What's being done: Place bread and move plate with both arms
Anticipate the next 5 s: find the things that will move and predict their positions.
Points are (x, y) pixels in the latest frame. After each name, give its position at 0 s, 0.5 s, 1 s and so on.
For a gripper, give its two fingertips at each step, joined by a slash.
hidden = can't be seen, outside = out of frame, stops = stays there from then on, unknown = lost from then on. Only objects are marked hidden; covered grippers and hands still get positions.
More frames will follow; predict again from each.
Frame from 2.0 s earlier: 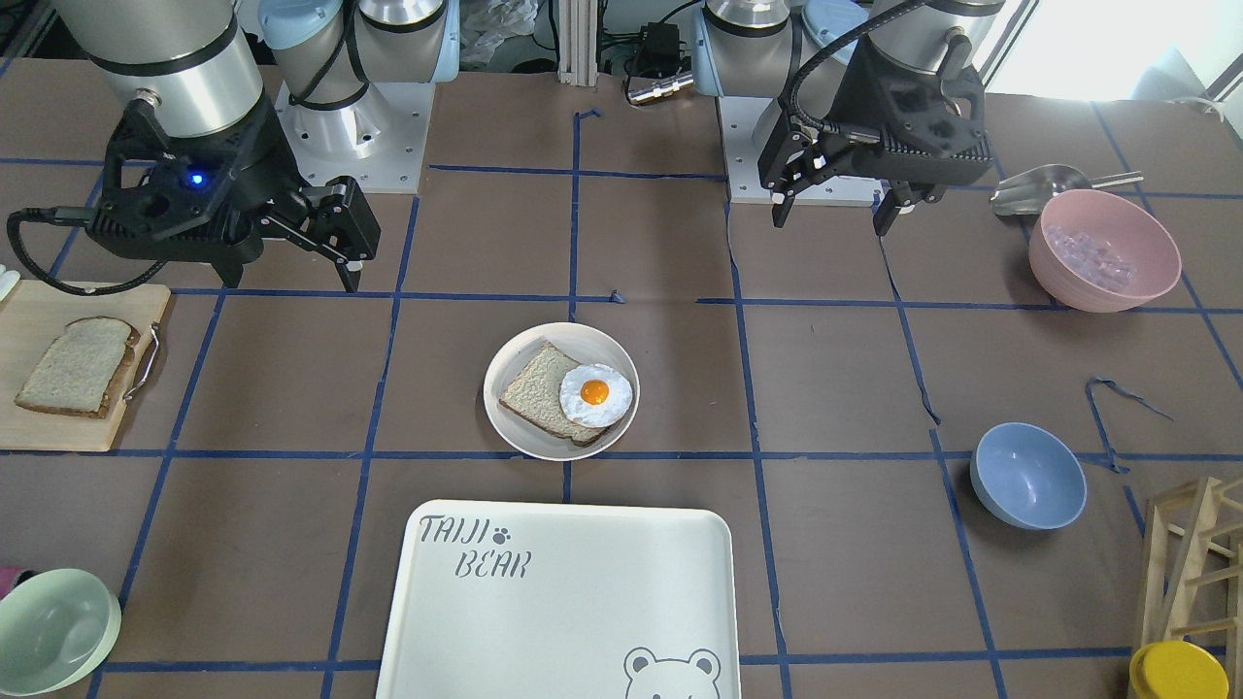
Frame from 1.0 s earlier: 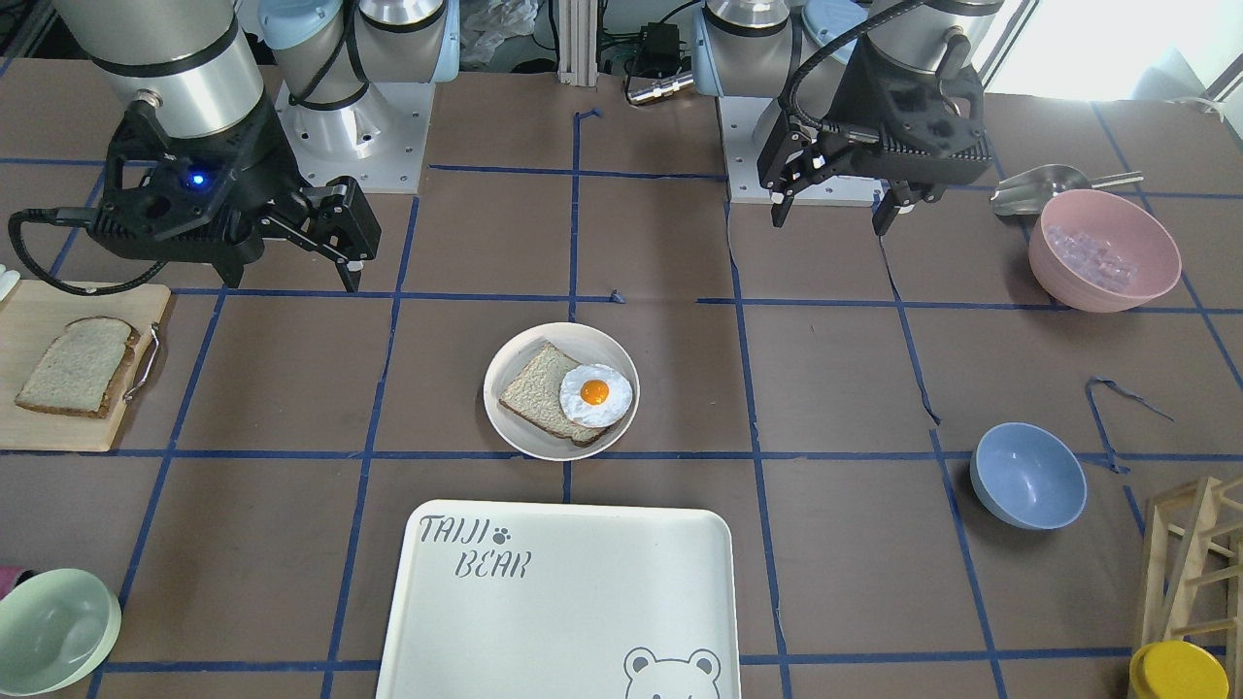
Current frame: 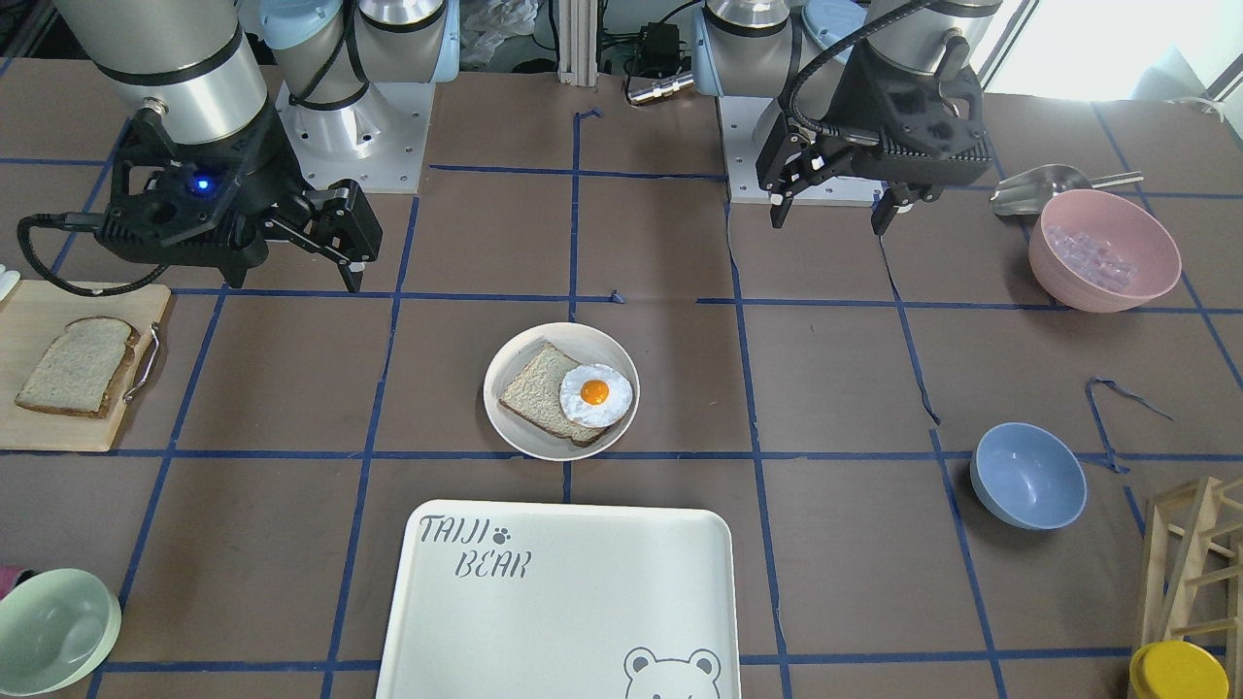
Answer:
plain bread slice: (80, 367) (80, 367) (80, 367) (80, 367) (80, 367) (80, 367) (80, 367) (81, 366) (81, 365) (113, 368) (156, 372)
wooden cutting board: (62, 365) (62, 365) (62, 365) (62, 365) (62, 365) (62, 365) (57, 364) (48, 362) (39, 360) stops
robot's right gripper: (351, 284)/(244, 279) (271, 305)/(167, 295) (121, 363)/(28, 339) (89, 375)/(6, 355) (107, 381)/(29, 365) (119, 383)/(43, 369) (132, 378)/(62, 366) (128, 372)/(77, 363) (105, 365)/(87, 362) (97, 361)/(84, 359) (100, 351)/(90, 349)

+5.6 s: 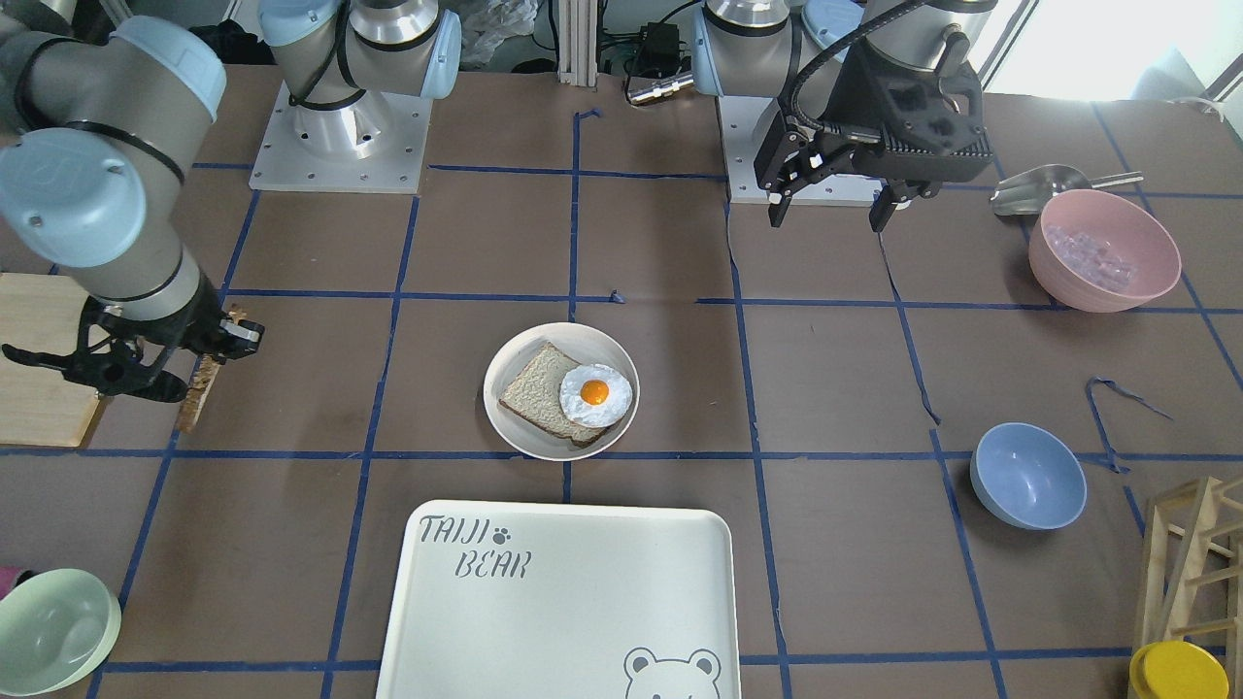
plain bread slice: (206, 377) (414, 377) (513, 381) (530, 389) (544, 394) (550, 393) stops
robot's left gripper: (869, 223)/(777, 221) (868, 223)/(777, 220) (869, 223)/(778, 220) (870, 223)/(779, 220) (870, 223)/(779, 220) (871, 223)/(779, 220) (871, 222)/(779, 219) (871, 222)/(779, 219) (871, 224)/(779, 220) (866, 243)/(776, 240) (822, 311)/(740, 311)
robot's right gripper: (225, 354)/(214, 352) (445, 348)/(435, 345) (546, 353)/(537, 350) (556, 357)/(548, 354) (559, 359)/(550, 356) (586, 370)/(533, 353) (545, 392)/(467, 378) (388, 368)/(294, 371) (332, 261)/(227, 271) (323, 230)/(214, 238) (322, 211)/(215, 218)

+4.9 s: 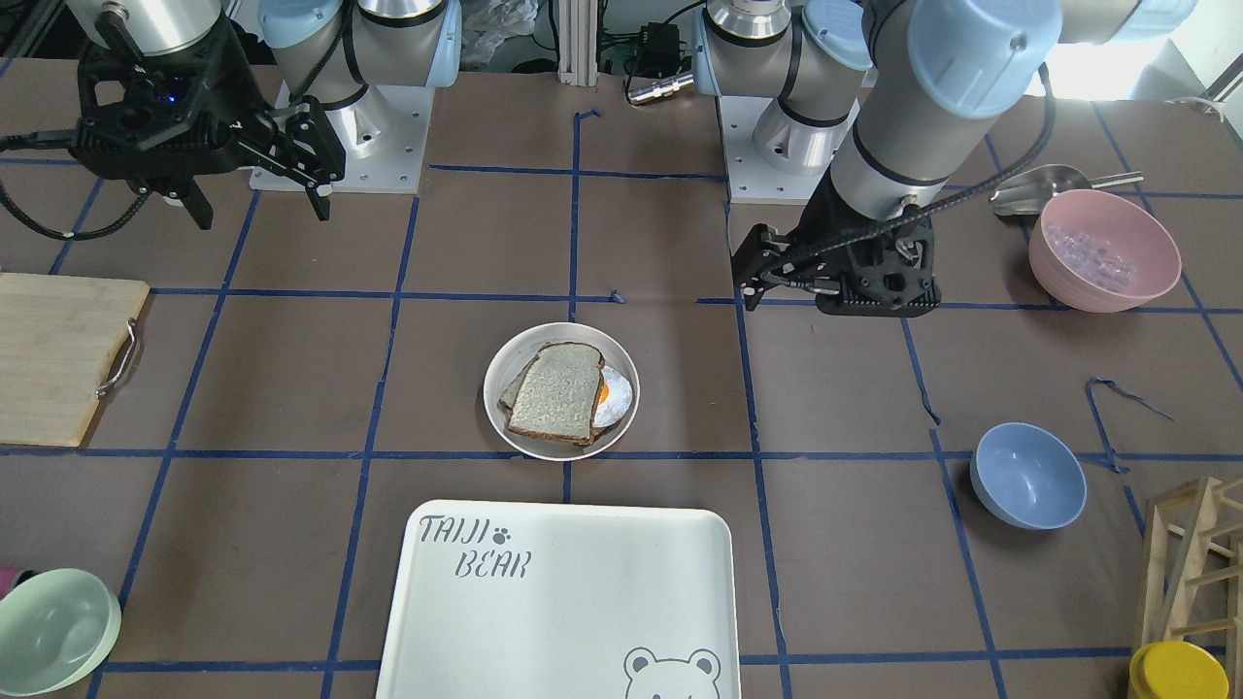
robot's left gripper: (844, 291)/(759, 289) (752, 348)/(675, 352) (689, 375)/(620, 383) (663, 389)/(598, 396) (664, 394)/(602, 402) (673, 395)/(614, 403) (689, 380)/(640, 387) (670, 376)/(635, 381) (660, 374)/(625, 378) (652, 375)/(627, 378) (641, 379)/(639, 380)

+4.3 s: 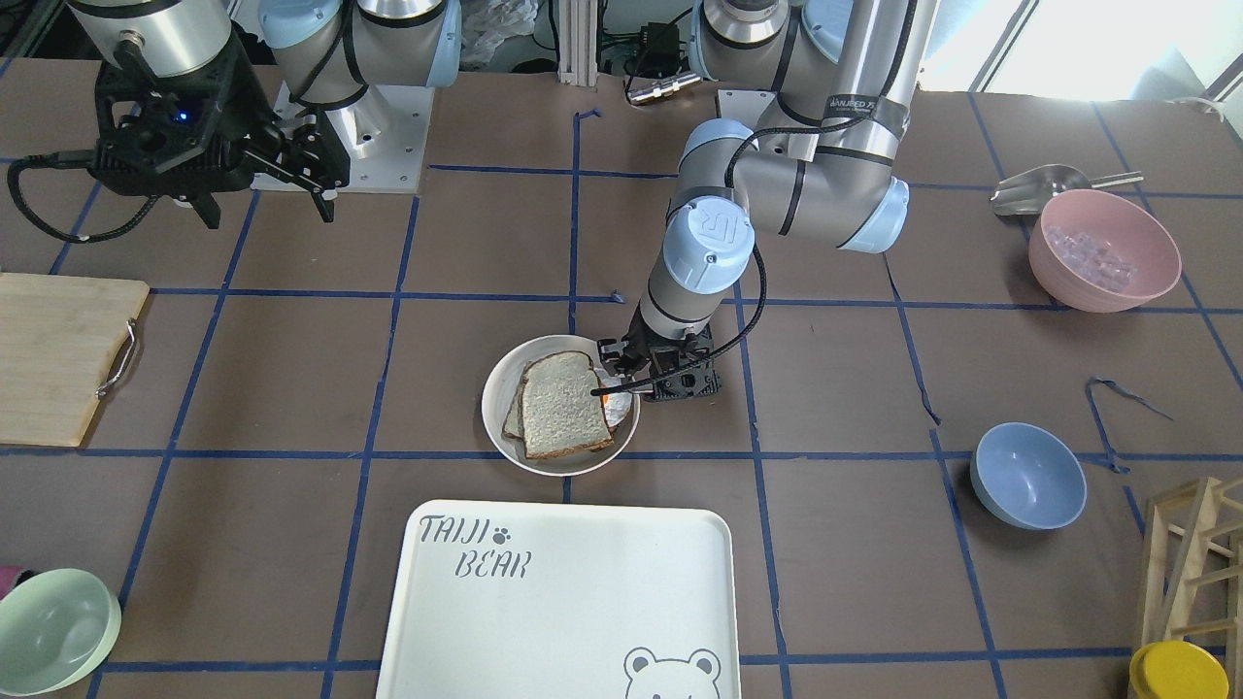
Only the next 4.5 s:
plain bread slice: (563, 406) (565, 391) (565, 401) (565, 415) (566, 459) (568, 526) (570, 593) (572, 618) stops
white round plate: (561, 404) (565, 392) (566, 403) (567, 417) (568, 460) (569, 525) (571, 589) (570, 611) stops
bread slice with egg topping: (557, 412) (559, 396) (560, 407) (561, 423) (562, 467) (563, 533) (565, 599) (565, 622) stops
fried egg: (596, 398) (600, 393) (602, 400) (605, 410) (607, 450) (609, 514) (611, 578) (611, 599) stops
robot's left gripper: (656, 374)/(625, 378) (646, 377)/(633, 379) (639, 384)/(637, 384) (635, 382)/(632, 383) (656, 420)/(654, 421) (660, 517)/(658, 518) (658, 567)/(655, 568) (685, 548)/(642, 562) (713, 401)/(636, 417) (782, 244)/(693, 251)

